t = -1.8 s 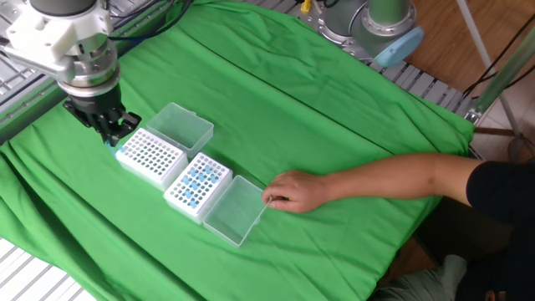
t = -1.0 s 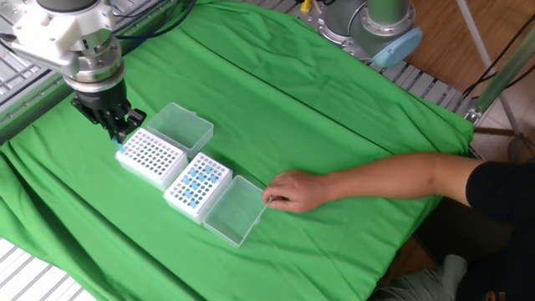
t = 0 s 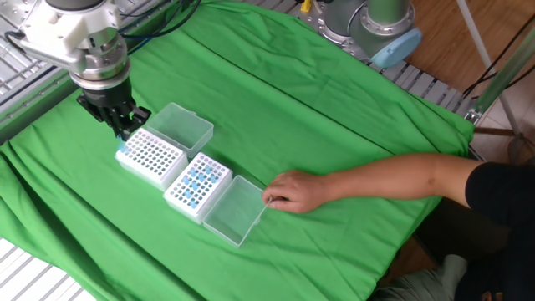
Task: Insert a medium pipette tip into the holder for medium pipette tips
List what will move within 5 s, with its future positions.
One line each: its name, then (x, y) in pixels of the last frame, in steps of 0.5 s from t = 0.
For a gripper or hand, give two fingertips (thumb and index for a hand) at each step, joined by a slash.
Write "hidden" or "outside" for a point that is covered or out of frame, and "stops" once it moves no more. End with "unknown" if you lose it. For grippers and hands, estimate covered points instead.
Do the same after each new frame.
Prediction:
gripper: (126, 137)/(125, 137) (128, 139)/(123, 138) (135, 141)/(120, 137) (150, 147)/(137, 143) (179, 159)/(169, 154) (205, 162)/(196, 156) (217, 164)/(207, 157) (219, 167)/(209, 160) (218, 170)/(208, 164) (212, 170)/(208, 167) (209, 166)/(209, 166)

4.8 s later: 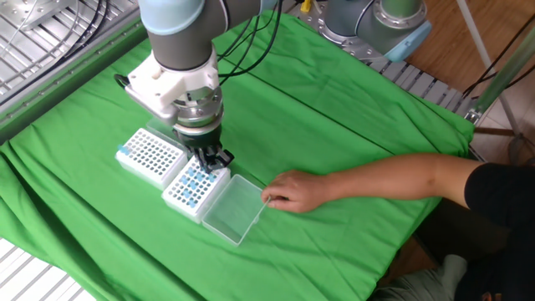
blue pipette tip: (206, 171) (205, 163) (204, 156) (170, 151) (136, 146) (122, 149) (120, 150) (125, 149) (127, 149) (129, 150) (131, 153)
gripper: (209, 168)/(208, 167) (210, 163)/(209, 163) (206, 151)/(206, 151) (186, 136)/(186, 136) (144, 133)/(143, 133) (123, 140)/(122, 140) (120, 143)/(120, 143) (124, 142)/(123, 142) (128, 141)/(128, 141) (131, 142)/(130, 142) (141, 145)/(126, 141)

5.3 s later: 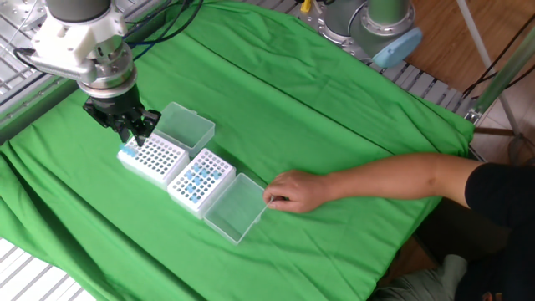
human hand: (268, 204)/(265, 198) (268, 204)/(265, 198) (268, 204)/(265, 198) (269, 203)/(265, 197) (267, 185)/(262, 183) (267, 183)/(261, 181) (268, 185)/(262, 183) (269, 188)/(263, 186) (269, 191)/(263, 188) stops
gripper: (143, 144)/(128, 140) (164, 150)/(150, 146) (195, 163)/(184, 157) (216, 170)/(206, 162) (223, 175)/(213, 167) (219, 177)/(209, 169) (218, 176)/(209, 167) (218, 175)/(208, 167) (216, 176)/(207, 169) (215, 177)/(208, 171) (213, 172)/(213, 172)

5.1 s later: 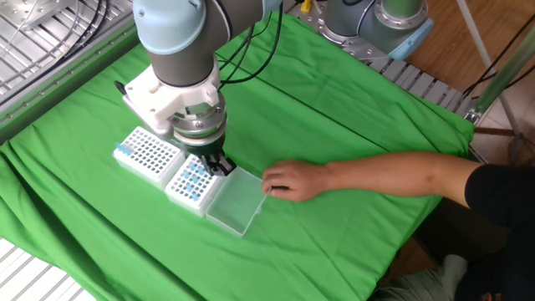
white box of blue tips with clear lid: (217, 191) (217, 191) (219, 194) (221, 196) (221, 202) stops
blue pipette tip: (212, 174) (212, 168) (205, 156) (168, 140) (137, 145) (127, 147) (121, 150) (125, 150) (128, 149) stops
blue pipette tip: (195, 198) (194, 195) (196, 197) (197, 201) (199, 208) stops
human hand: (271, 193)/(264, 190) (271, 195)/(265, 192) (272, 200)/(267, 196) (274, 202)/(269, 199) (276, 205)/(271, 202) stops
gripper: (214, 170)/(213, 169) (212, 162)/(212, 161) (205, 147)/(204, 147) (171, 133)/(171, 133) (136, 134)/(135, 134) (121, 143)/(121, 142) (121, 143)/(120, 143) (125, 143)/(125, 142) (128, 142)/(127, 141) (129, 141)/(129, 141) (131, 138)/(130, 138)

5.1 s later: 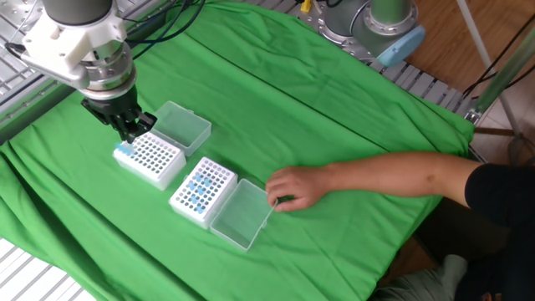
white box of blue tips with clear lid: (222, 203) (222, 203) (220, 206) (211, 218) (210, 217) (210, 210) (211, 204) stops
blue pipette tip: (200, 210) (200, 210) (196, 211) (182, 213) (182, 208) (186, 195) (190, 184) stops
human hand: (277, 207)/(271, 202) (277, 207)/(271, 202) (281, 215)/(271, 211) (294, 242)/(270, 241) (266, 231)/(250, 227) (244, 227)/(236, 219) stops
gripper: (131, 138)/(131, 138) (131, 138)/(130, 138) (131, 140)/(130, 140) (139, 142)/(128, 139) (145, 145)/(132, 140) (165, 160)/(154, 155) (184, 175)/(174, 169) (193, 180)/(183, 174) (195, 184)/(185, 177) stops

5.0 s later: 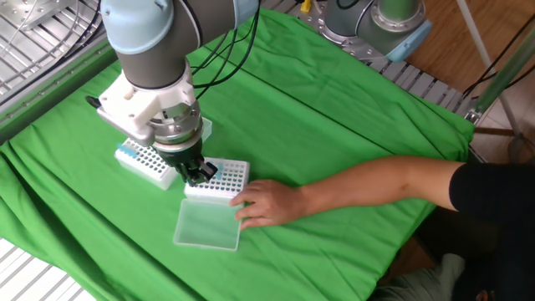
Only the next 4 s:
white pipette tip box with clear lid: (163, 145) (163, 145) (163, 145) (163, 145) (163, 145) (168, 145) (177, 145) stops
blue pipette tip: (123, 150) (123, 150) (123, 150) (123, 150) (123, 150) (128, 148) (138, 145) stops
blue pipette tip: (128, 152) (128, 152) (128, 152) (128, 152) (128, 152) (133, 151) (142, 148) stops
blue pipette tip: (133, 155) (133, 155) (133, 155) (133, 155) (133, 155) (137, 153) (146, 150) stops
blue pipette tip: (191, 183) (192, 183) (193, 177) (192, 166) (184, 160) (162, 152) (146, 147) stops
human hand: (241, 228)/(236, 218) (241, 228)/(236, 218) (242, 227)/(238, 217) (243, 228)/(239, 217) (240, 202)/(232, 189) (215, 141)/(205, 132) (221, 138)/(216, 136) stops
gripper: (196, 184)/(189, 179) (194, 181)/(193, 180) (195, 173)/(195, 172) (193, 160)/(193, 159) (182, 151)/(181, 150) (158, 142)/(157, 142) (145, 137)/(144, 137) stops

